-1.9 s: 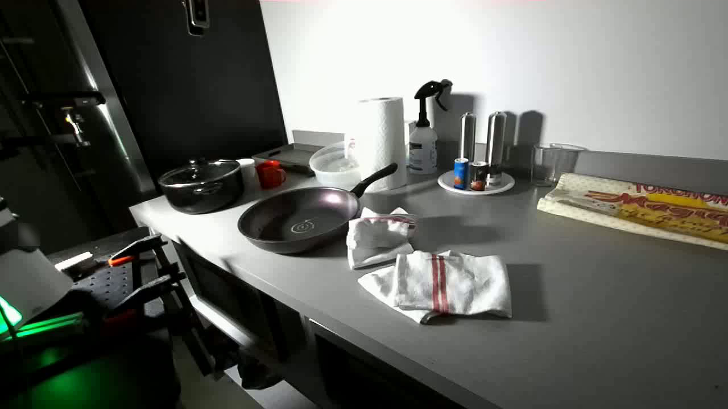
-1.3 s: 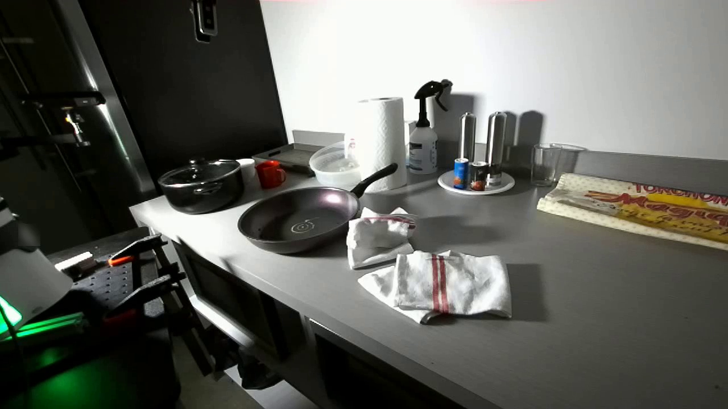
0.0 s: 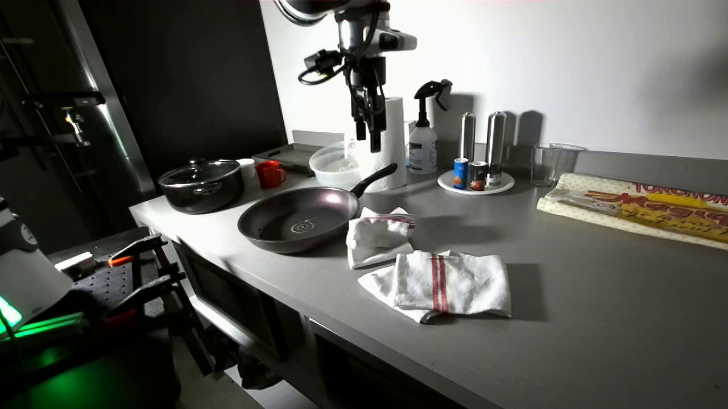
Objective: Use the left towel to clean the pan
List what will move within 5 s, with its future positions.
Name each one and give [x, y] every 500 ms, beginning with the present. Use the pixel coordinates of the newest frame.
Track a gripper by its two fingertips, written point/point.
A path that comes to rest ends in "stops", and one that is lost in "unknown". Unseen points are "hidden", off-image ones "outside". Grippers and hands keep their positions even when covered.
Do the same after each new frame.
white towel with red stripes: [379, 237] [379, 237] [379, 237] [377, 239] [373, 241] [372, 239] [370, 216] [368, 192] [357, 186] [337, 196] [317, 205]
gripper: [375, 152]/[362, 141] [400, 193]/[388, 180] [405, 217]/[394, 203] [398, 230]/[388, 214] [390, 241]/[382, 226] [387, 239]/[384, 232] [390, 222]/[389, 220] [392, 181]/[390, 179] [364, 155]/[361, 153] [329, 165]/[327, 163] [320, 187]/[318, 186]

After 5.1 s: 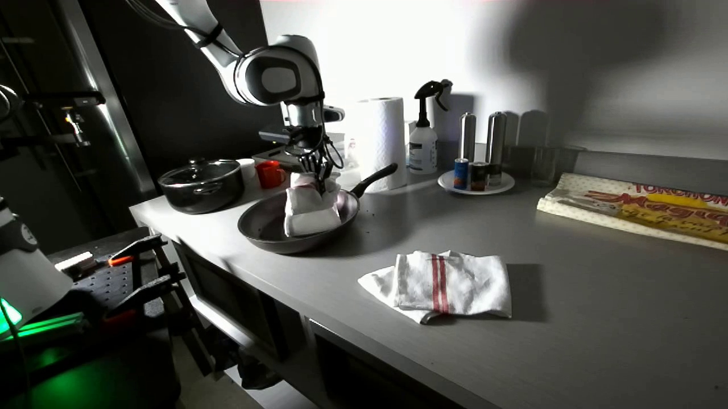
white towel with red stripes: [312, 208] [317, 211] [323, 215] [322, 216] [316, 218] [298, 222] [284, 224] [276, 226] [291, 228] [308, 228] [307, 227]
gripper: [322, 193]/[319, 192] [336, 211]/[333, 210] [342, 213]/[339, 212] [342, 213]/[338, 212] [336, 215]/[332, 215] [317, 219]/[313, 219] [290, 222]/[286, 223] [280, 223]/[276, 224] [308, 226]/[304, 227] [337, 229]/[333, 229] [331, 227]/[327, 227]

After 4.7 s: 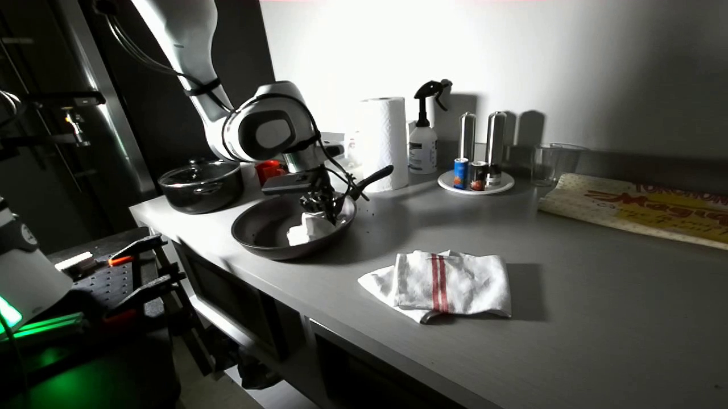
white towel with red stripes: [313, 227] [302, 226] [281, 227] [264, 227] [281, 225] [301, 224] [317, 217] [335, 188] [367, 177] [383, 194] [384, 220]
gripper: [336, 229]/[332, 229] [321, 224]/[317, 225] [294, 222]/[289, 222] [274, 222]/[269, 222] [285, 221]/[281, 221] [320, 222]/[316, 222] [335, 211]/[331, 211] [352, 175]/[348, 175] [380, 153]/[376, 152] [399, 174]/[395, 173] [401, 212]/[397, 210]

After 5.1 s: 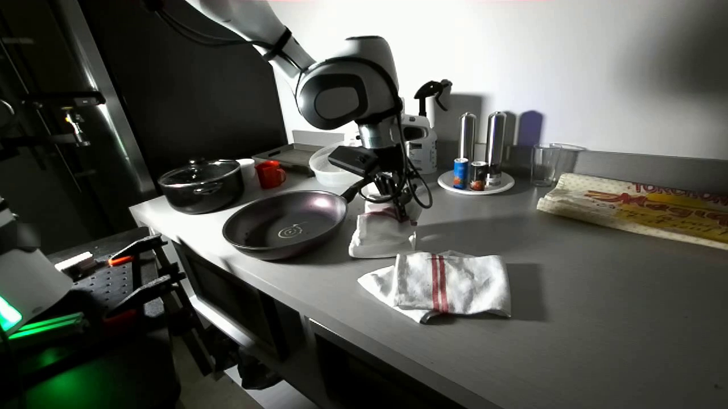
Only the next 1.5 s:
gripper: [402, 218]/[398, 216] [404, 234]/[399, 232] [409, 238]/[392, 227] [414, 234]/[389, 221]

